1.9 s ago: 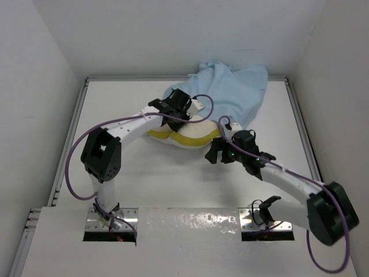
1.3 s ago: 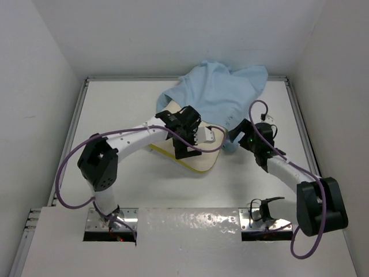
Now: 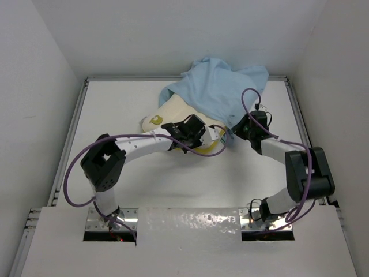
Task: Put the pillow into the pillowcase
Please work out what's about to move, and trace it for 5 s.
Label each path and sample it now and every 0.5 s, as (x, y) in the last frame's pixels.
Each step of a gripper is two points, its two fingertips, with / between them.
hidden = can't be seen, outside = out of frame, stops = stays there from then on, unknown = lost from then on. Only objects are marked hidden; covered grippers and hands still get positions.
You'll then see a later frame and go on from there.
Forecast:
cream pillow with yellow band: (193, 115) (193, 115) (198, 107) (205, 115) (205, 122) (205, 123) (211, 128) (219, 139) (216, 141) (215, 139) (214, 124)
blue and green pillowcase: (216, 95) (216, 95) (225, 92) (235, 97) (235, 98) (236, 98) (236, 100) (229, 105) (223, 107) (223, 106) (217, 101)
robot's left gripper: (189, 143)/(190, 146) (191, 144)/(192, 146) (191, 114)/(192, 116) (198, 138)/(203, 153) (164, 77)/(172, 83) (167, 97)/(181, 102) (182, 118)/(182, 118) (174, 145)/(175, 146) (161, 135)/(168, 137) (181, 143)/(181, 143) (181, 131)/(181, 131)
robot's right gripper: (233, 128)/(235, 130) (231, 129)/(232, 129) (216, 139)/(216, 139) (221, 134)/(237, 136) (225, 111)/(233, 113) (189, 113)/(207, 114) (200, 128)/(200, 128) (204, 134)/(221, 132) (182, 137)/(201, 134) (189, 141)/(194, 141) (192, 113)/(193, 113)

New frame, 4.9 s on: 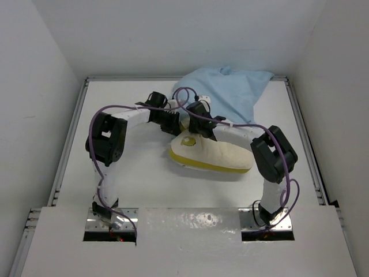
cream pillow with yellow band: (215, 133) (211, 106) (203, 114) (196, 120) (195, 120) (194, 119) (186, 60) hidden hidden hidden hidden
blue and green pillowcase: (221, 102) (207, 98) (201, 104) (197, 109) (197, 109) (196, 107) (191, 78) (186, 66) (187, 64) (195, 54) (200, 56)
robot's left gripper: (181, 137)/(182, 138) (175, 138)/(175, 138) (157, 138)/(157, 138) (151, 146)/(152, 147) (150, 145)/(150, 145) (150, 142)/(150, 142) (125, 59)/(126, 60) outside outside outside outside
robot's right gripper: (193, 125)/(194, 125) (199, 83)/(200, 83) (176, 105)/(194, 102) (231, 104)/(240, 104) (233, 139)/(249, 137) (229, 134)/(230, 134) (231, 86)/(231, 86) outside (280, 1)/(281, 1) outside outside

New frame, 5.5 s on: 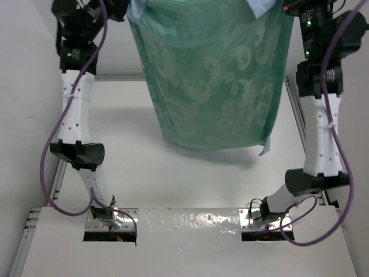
blue and green pillowcase: (211, 68) (245, 62) (182, 141) (167, 138) (168, 135) (188, 130) (190, 130) (193, 128) (186, 128) stops
robot's left gripper: outside (174, 3)/(175, 4) (120, 51)/(133, 52) (85, 95)/(90, 95) (99, 135)/(101, 135) (110, 128)/(117, 129) (133, 131)/(139, 133) (131, 108)/(132, 108) (148, 96)/(149, 96) (79, 106)/(83, 107) (98, 150)/(112, 153)
robot's right gripper: outside outside (134, 132)/(144, 106) (164, 124)/(172, 120) (207, 131)/(207, 131) (199, 88)/(215, 84) (158, 117)/(175, 113) (166, 124)/(167, 124) (152, 114)/(153, 114) (220, 106)/(222, 106) (234, 175)/(255, 178)

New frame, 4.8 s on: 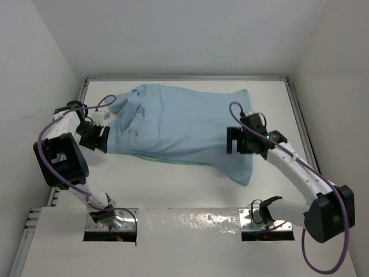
blue and green pillowcase: (184, 127) (184, 125) (186, 115) (189, 110) (179, 131) (183, 127) stops
robot's left gripper: (96, 149)/(107, 151) (111, 148)/(113, 148) (86, 79)/(87, 80) (46, 52)/(48, 53) (100, 79)/(108, 81) (56, 95)/(78, 91) (112, 92)/(126, 98) (110, 93)/(122, 98) (72, 101)/(84, 101) (124, 76)/(131, 82) (116, 99)/(121, 105)
robot's right gripper: (228, 149)/(249, 149) (236, 173)/(247, 175) (252, 100)/(252, 100) (312, 91)/(313, 91) (262, 73)/(284, 74) (278, 74)/(297, 84) (232, 115)/(251, 118) (223, 132)/(241, 136) stops

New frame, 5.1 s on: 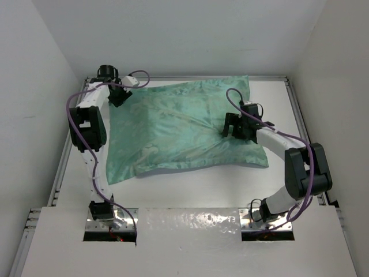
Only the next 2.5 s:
robot's left gripper: (117, 99)/(121, 105) (119, 101)/(122, 106) (114, 93)/(115, 94) (73, 85)/(92, 87) (42, 89)/(67, 89) (77, 134)/(98, 130)
robot's right gripper: (224, 134)/(242, 136) (224, 134)/(242, 136) (224, 134)/(242, 136) (229, 130)/(248, 133) (293, 114)/(313, 127) (295, 127)/(314, 142)

